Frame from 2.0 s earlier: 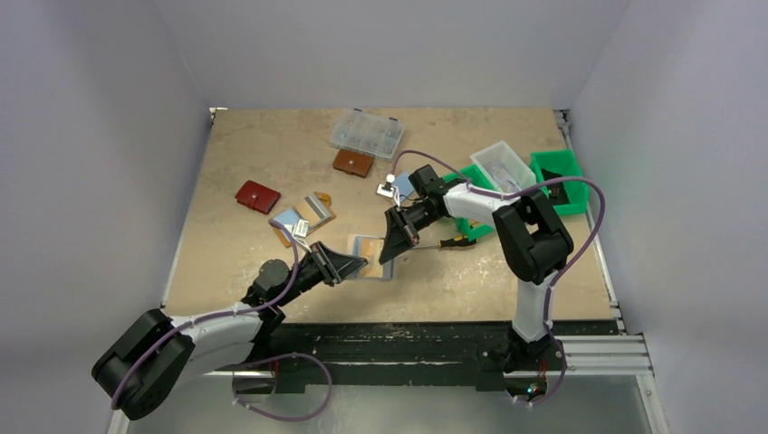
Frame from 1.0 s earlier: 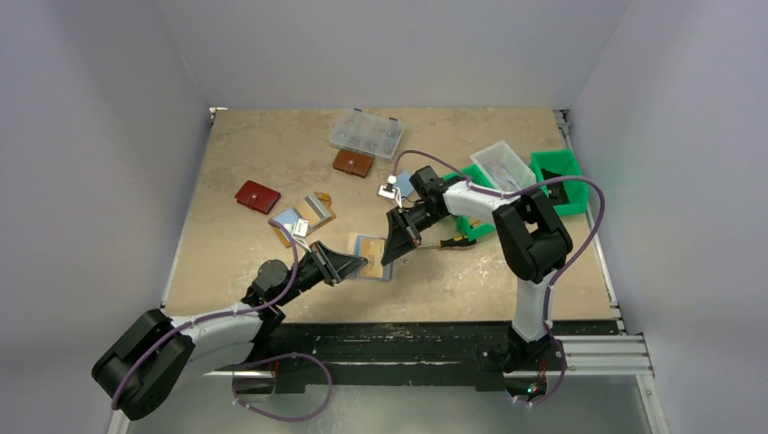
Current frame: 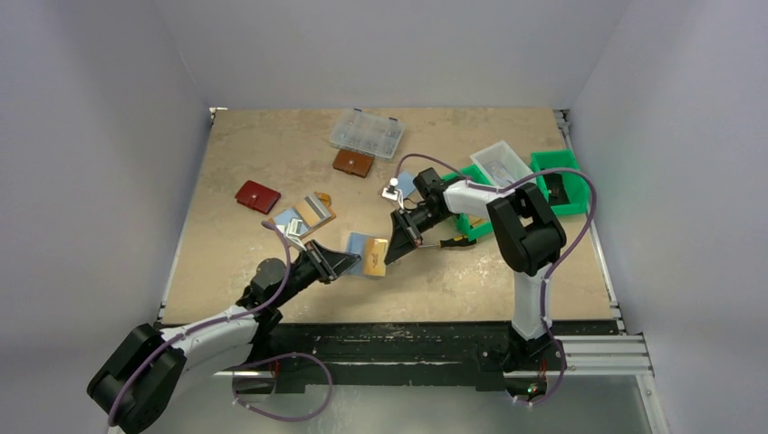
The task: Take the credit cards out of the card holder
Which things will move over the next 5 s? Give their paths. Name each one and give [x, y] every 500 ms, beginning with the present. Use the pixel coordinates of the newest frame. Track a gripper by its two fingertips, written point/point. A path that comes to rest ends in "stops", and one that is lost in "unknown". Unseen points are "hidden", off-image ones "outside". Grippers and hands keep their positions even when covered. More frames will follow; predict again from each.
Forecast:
beige card holder with blue sleeves: [362, 255] [357, 261] [358, 275] [359, 277] [359, 277] [359, 277] [359, 277] [359, 278] [360, 282] [361, 286] [364, 287]
orange credit card: [376, 257] [386, 249] [410, 230] [445, 208] [478, 192] [479, 202] [475, 205] [474, 206] [474, 206] [474, 206] hidden
robot's left gripper: [358, 257]/[358, 257] [355, 257]/[355, 257] [349, 270]/[349, 270] [346, 276]/[346, 276] [346, 276]/[346, 276] [346, 276]/[347, 276] [346, 277]/[347, 277] [347, 277]/[347, 277] [349, 280]/[349, 280] [352, 285]/[353, 285] [361, 286]/[361, 286]
robot's right gripper: [385, 261]/[385, 261] [393, 257]/[393, 257] [418, 234]/[418, 234] [454, 214]/[454, 213] [491, 196]/[491, 195] [488, 205]/[488, 205] [478, 210]/[480, 207] [480, 193]/[484, 188] [463, 184]/[469, 174] [444, 223]/[446, 207] [442, 228]/[443, 212]

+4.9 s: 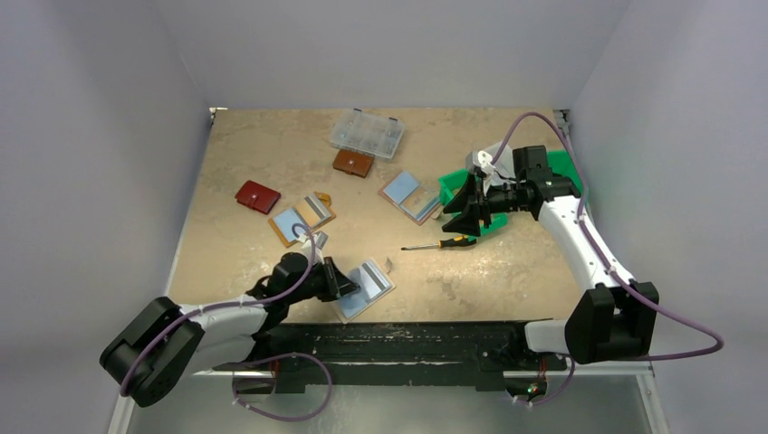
beige card holder with blue sleeves: [362, 288] [382, 283] [394, 278] [386, 277] [379, 278] [378, 278] [378, 278] hidden hidden [378, 278] [378, 278]
grey card with black stripe: [376, 278] [396, 277] [409, 279] [401, 279] [393, 278] [392, 278] [392, 278] hidden hidden [392, 278] [392, 278]
robot's left gripper: [359, 287]/[359, 287] [383, 278]/[383, 278] [395, 273]/[395, 273] [370, 273]/[373, 273] [340, 270]/[357, 268] [354, 270]/[370, 270] [379, 272]/[400, 276] [386, 274]/[409, 278] [381, 279]/[402, 282] [375, 280]/[397, 284] [364, 278]/[373, 278]
robot's right gripper: [442, 228]/[443, 211] [437, 238]/[437, 221] [436, 244]/[435, 227] [435, 248]/[434, 230] [430, 256]/[428, 238] [420, 271]/[417, 254] [422, 267]/[419, 250] [427, 259]/[426, 243] [427, 259]/[427, 243] [420, 260]/[420, 253] [402, 284]/[402, 284]

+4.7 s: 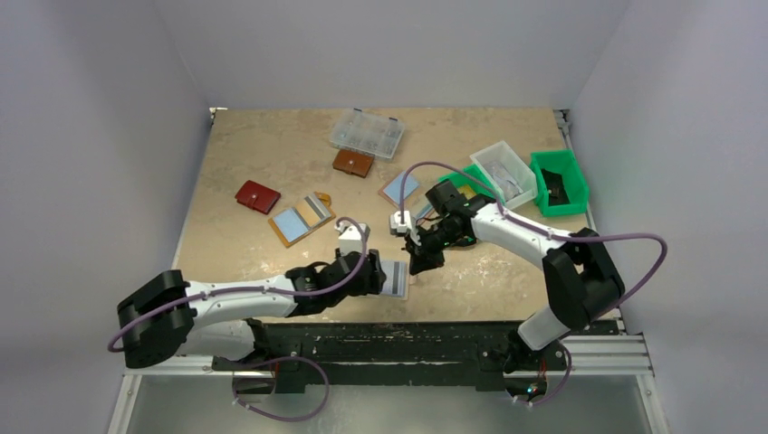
robot's left gripper: [369, 275]/[384, 276] [374, 277]/[379, 277] [375, 278]/[381, 278] [373, 281]/[380, 280] [371, 280]/[377, 279] [369, 275]/[377, 273] [367, 278]/[375, 276] [365, 279]/[372, 277] stops
robot's right gripper: [409, 274]/[409, 273] [401, 282]/[401, 282] [399, 279]/[399, 279] [397, 274]/[397, 274] [393, 274]/[393, 274] [391, 273]/[391, 273] [391, 273]/[391, 273] [385, 273]/[385, 273] stops

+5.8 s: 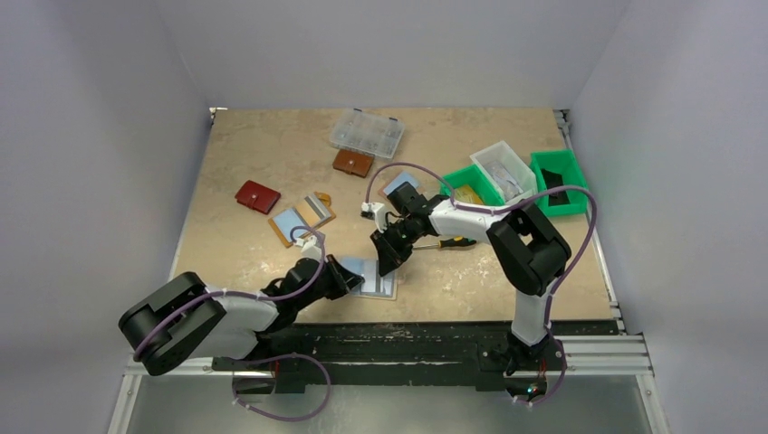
grey card with black stripe: [378, 278] [377, 278] [377, 278] [377, 278] [377, 278] [376, 278] [374, 278] [372, 278] [368, 278] [362, 277] [355, 276]
robot's left gripper: [361, 279]/[361, 279] [361, 280]/[361, 280] [357, 281]/[357, 281] [356, 282]/[356, 282] [359, 284]/[361, 283] [361, 284]/[364, 282] [363, 283]/[363, 283] [355, 282]/[355, 282] [354, 282]/[354, 282] [346, 280]/[346, 280] [341, 280]/[341, 280]

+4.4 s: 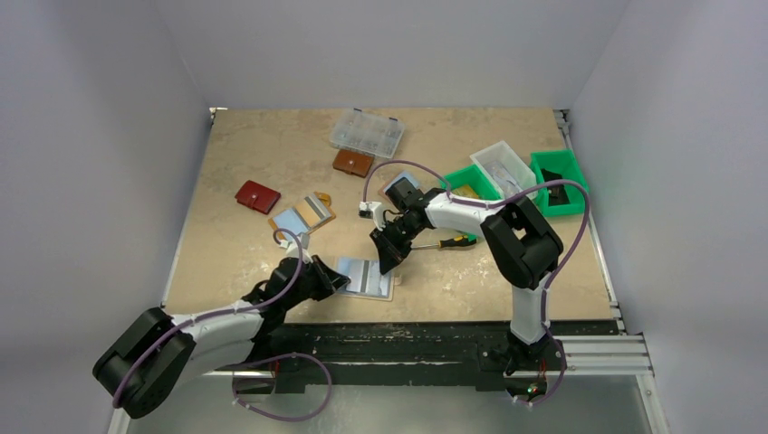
robot's left gripper: [347, 280]/[347, 280] [342, 280]/[342, 280] [338, 279]/[338, 279] [338, 269]/[338, 269] [341, 263]/[341, 263] [335, 267]/[349, 268] [336, 264]/[350, 265] [342, 262]/[347, 263] [339, 258]/[340, 258] [341, 263]/[342, 263] [348, 265]/[348, 265]
robot's right gripper: [382, 272]/[384, 270] [390, 275]/[391, 270] [396, 266]/[396, 260] [399, 262]/[399, 254] [401, 257]/[401, 247] [402, 259]/[401, 249] [393, 269]/[392, 260] [389, 269]/[390, 261] [389, 269]/[389, 262] [388, 271]/[389, 263] [373, 255]/[372, 239]

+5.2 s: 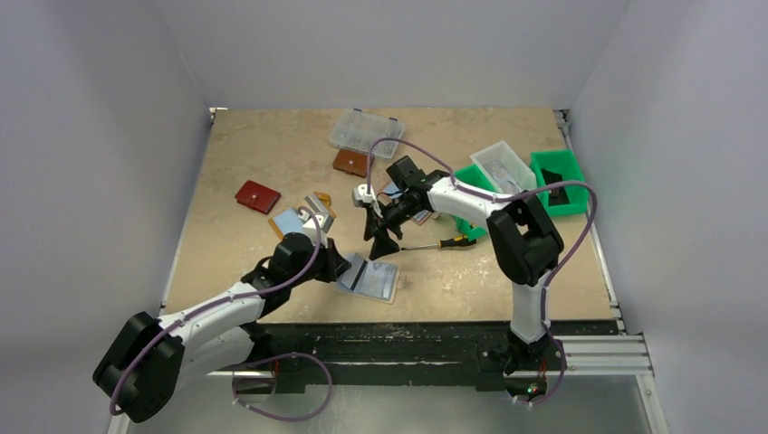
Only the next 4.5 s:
grey card with black stripe: [354, 272] [356, 273] [356, 276] [357, 269] [389, 236] [444, 183] [490, 169] [508, 179] stops
robot's left gripper: [349, 264]/[349, 264] [352, 265]/[352, 265] [351, 267]/[351, 267] [346, 263]/[352, 264] [323, 253]/[343, 253] [321, 256]/[341, 255] [325, 259]/[344, 257] [328, 264]/[347, 262] stops
robot's right gripper: [369, 259]/[364, 240] [361, 264]/[356, 249] [356, 261]/[356, 260] [359, 260]/[359, 260] [365, 238]/[365, 238] [439, 182]/[439, 182] [509, 149]/[509, 149] [507, 160]/[507, 160] [501, 186]/[505, 177] [502, 174]/[509, 164]

